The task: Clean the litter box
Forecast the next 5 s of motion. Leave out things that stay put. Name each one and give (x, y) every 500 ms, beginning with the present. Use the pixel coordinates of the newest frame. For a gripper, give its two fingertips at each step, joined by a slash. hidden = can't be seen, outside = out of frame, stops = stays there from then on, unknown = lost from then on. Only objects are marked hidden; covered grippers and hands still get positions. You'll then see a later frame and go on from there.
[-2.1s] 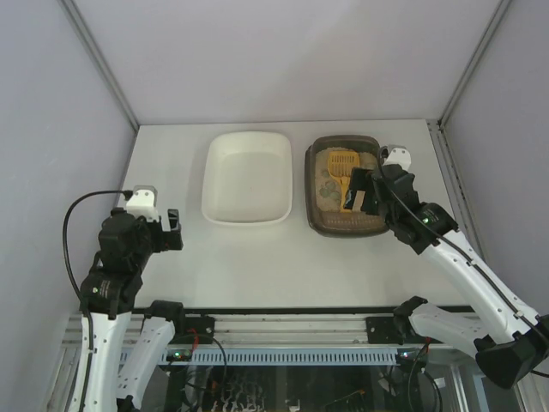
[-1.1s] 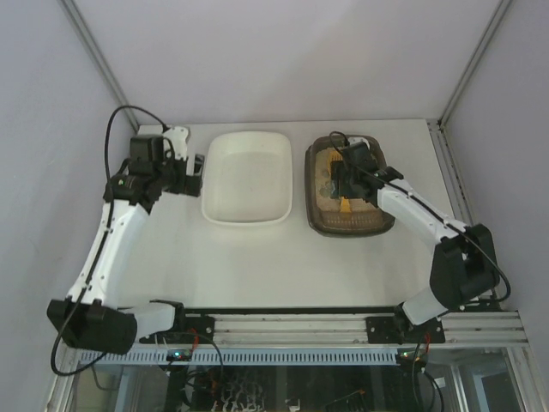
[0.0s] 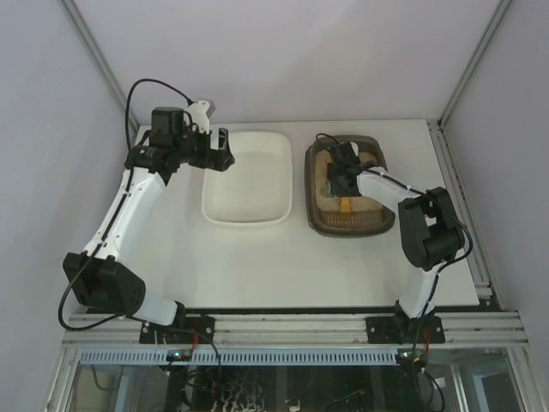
yellow slotted litter scoop: (344, 174) (346, 165) (348, 150) (328, 164) (307, 178) (293, 186) (293, 185) (293, 186) (296, 191) (298, 185) (297, 177)
robot's left gripper: (207, 154)/(234, 160) (207, 155)/(234, 161) (214, 141)/(239, 150) (251, 140)/(268, 147) (262, 153)/(278, 162) (269, 157)/(282, 165) (275, 171)/(282, 174) (283, 175)/(283, 175) (284, 181)/(284, 181) (286, 172)/(286, 172) (286, 167)/(286, 167)
robot's right gripper: (334, 194)/(349, 194) (346, 194)/(347, 194) (350, 173)/(352, 173) (328, 185)/(331, 184) (313, 201)/(316, 200) (303, 210)/(306, 208) (303, 210)/(306, 209) (293, 219)/(321, 204) (299, 220)/(315, 214) (293, 219)/(299, 217) (294, 219)/(303, 216)

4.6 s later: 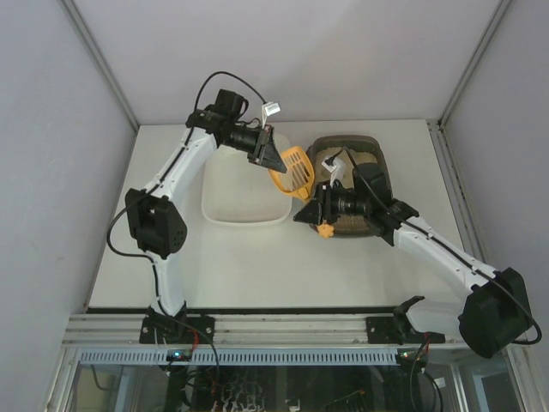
yellow slotted litter scoop: (298, 183) (297, 175) (296, 171) (298, 171) (298, 174) (300, 176) (324, 175) (357, 171) (352, 169) (346, 169) (341, 170)
robot's left gripper: (287, 171)/(287, 171) (284, 163)/(284, 163) (284, 158)/(284, 158) (284, 158)/(285, 158) (285, 163)/(285, 163) (285, 164)/(285, 164) (273, 157)/(284, 162) (237, 135)/(266, 138) (255, 155)/(284, 151) (289, 163)/(313, 153) (297, 166)/(320, 152)
robot's right gripper: (293, 218)/(298, 216) (297, 218)/(305, 215) (299, 217)/(302, 216) (299, 215)/(308, 213) (300, 214)/(306, 213) (299, 217)/(300, 217) (311, 207)/(314, 207) (358, 212)/(362, 213) (347, 197)/(351, 198) (344, 197)/(348, 197) (338, 200)/(342, 200)

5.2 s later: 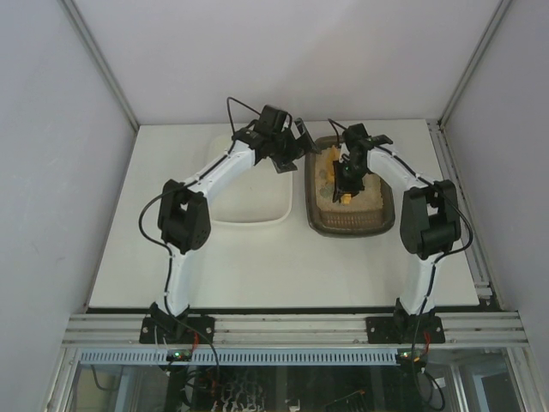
yellow slotted litter scoop: (338, 171) (334, 176) (347, 169) (350, 189) (351, 191) (352, 183) (357, 176) (358, 174) (350, 177) (316, 162) (261, 150)
small gray-green clump: (323, 173) (324, 173) (338, 166) (340, 182) (341, 181) (348, 179) (354, 173) (351, 171) (342, 176) (336, 168) hidden
robot's left gripper: (298, 168)/(320, 153) (264, 153)/(284, 134) (231, 153)/(254, 138) (200, 169)/(229, 165) (186, 184)/(216, 183) (185, 186)/(214, 185) (186, 187)/(215, 186) (190, 188)/(218, 187) (187, 187)/(215, 187) (162, 185)/(181, 180) (162, 193)/(183, 188)
robot's right gripper: (335, 202)/(338, 202) (329, 211)/(332, 211) (339, 204)/(342, 205) (337, 224)/(340, 225) (332, 223)/(334, 224) (331, 211)/(332, 211) (331, 207)/(332, 208) (339, 211)/(340, 213) (332, 218)/(333, 219) (305, 198)/(308, 198) (269, 195)/(273, 193)

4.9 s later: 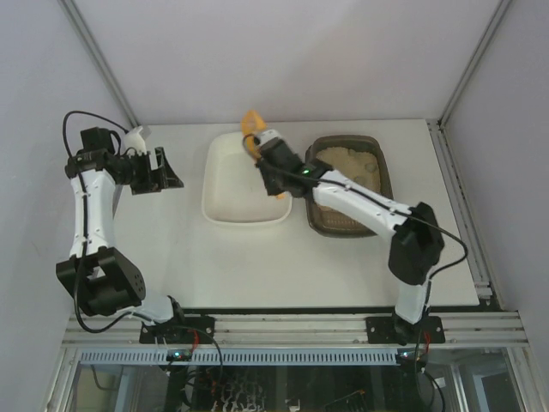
yellow slotted litter scoop: (260, 147) (265, 170) (364, 151) (361, 193) (356, 186) (360, 184) (362, 182) (363, 180) (362, 179) (357, 177) (350, 184)
robot's left gripper: (162, 189)/(182, 185) (163, 200)/(185, 195) (195, 186)/(220, 192) (243, 158)/(269, 158) (262, 162)/(288, 161) (253, 174)/(280, 173) (249, 173)/(277, 172) (249, 173)/(277, 172) (249, 174)/(276, 173) stops
robot's right gripper: (268, 186)/(272, 184) (291, 201)/(294, 198) (357, 195)/(362, 194) (360, 222)/(364, 223) (363, 219)/(368, 219) (375, 217)/(379, 216) (371, 218)/(375, 217) (361, 212)/(365, 213) (348, 208)/(351, 209) (337, 206)/(340, 208) (334, 209)/(337, 211)

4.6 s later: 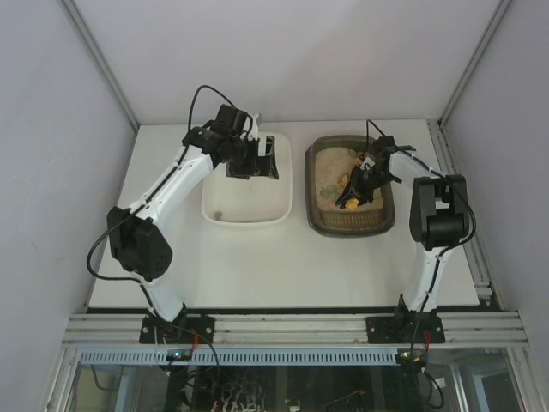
yellow slotted litter scoop: (356, 177) (349, 185) (343, 194) (341, 187) (344, 184) (345, 178) (349, 174) (351, 177) (349, 168) (353, 160) (338, 154)
large gray-green clump: hidden hidden (335, 191) (335, 180) (338, 176) (339, 169) (343, 166) (342, 170) (340, 160) (345, 152) (331, 147)
robot's left gripper: (250, 177)/(277, 177) (249, 177)/(276, 178) (229, 181)/(256, 185) (210, 189)/(238, 195) (208, 189)/(236, 195) (209, 191)/(236, 197) stops
robot's right gripper: (336, 206)/(339, 208) (334, 209)/(336, 211) (329, 235)/(331, 237) (325, 218)/(327, 220) (328, 213)/(329, 214) (326, 208)/(326, 209) (327, 204)/(329, 205) (329, 213)/(330, 214) (327, 203)/(327, 203) (331, 192)/(330, 193) (323, 185)/(322, 186)

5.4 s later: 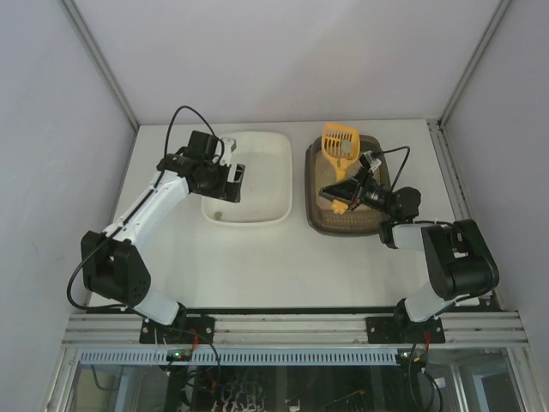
yellow slotted litter scoop: (341, 157) (344, 169) (312, 167) (289, 162) (323, 170) (356, 177) stops
large gray-green clump: (346, 146) (340, 164) hidden hidden hidden (233, 208) stops
robot's left gripper: (212, 193)/(239, 199) (212, 193)/(239, 199) (185, 177)/(211, 180) (166, 161)/(195, 167) (167, 160)/(196, 165) (209, 160)/(237, 164) (222, 167)/(249, 167) (220, 176)/(247, 177) stops
robot's right gripper: (320, 189)/(319, 190) (321, 199)/(322, 200) (304, 197)/(307, 198) (283, 211)/(286, 209) (301, 206)/(304, 204) (366, 209)/(370, 208) (366, 212)/(370, 210) (369, 208)/(373, 206) (378, 208)/(382, 207) (377, 211)/(381, 210) (361, 208)/(365, 208)

